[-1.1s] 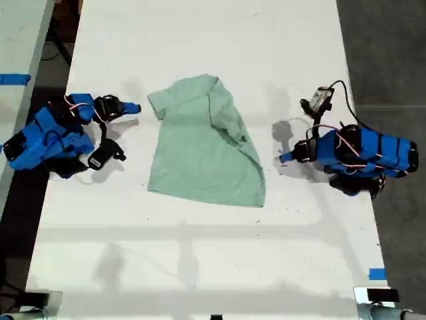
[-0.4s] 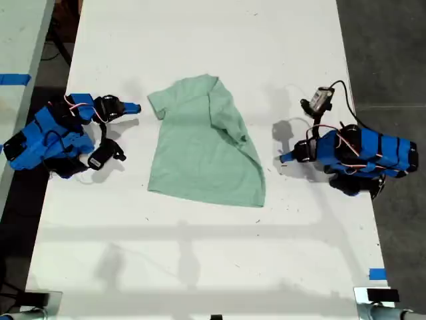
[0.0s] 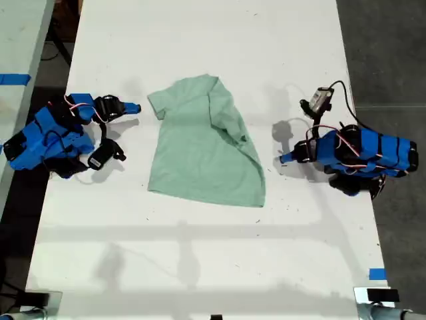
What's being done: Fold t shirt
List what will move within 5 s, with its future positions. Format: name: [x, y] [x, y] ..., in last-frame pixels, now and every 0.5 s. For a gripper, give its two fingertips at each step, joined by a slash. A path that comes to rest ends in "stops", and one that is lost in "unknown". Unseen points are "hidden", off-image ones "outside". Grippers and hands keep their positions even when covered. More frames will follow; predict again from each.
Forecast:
robot's left gripper: [140, 112]/[140, 112] [147, 130]/[149, 128] [150, 133]/[151, 132] [139, 96]/[153, 93] [144, 90]/[156, 88] [150, 100]/[150, 100] [153, 98]/[166, 96] [160, 104]/[161, 104] [188, 100]/[189, 100] [194, 85]/[203, 83] [151, 104]/[151, 104]

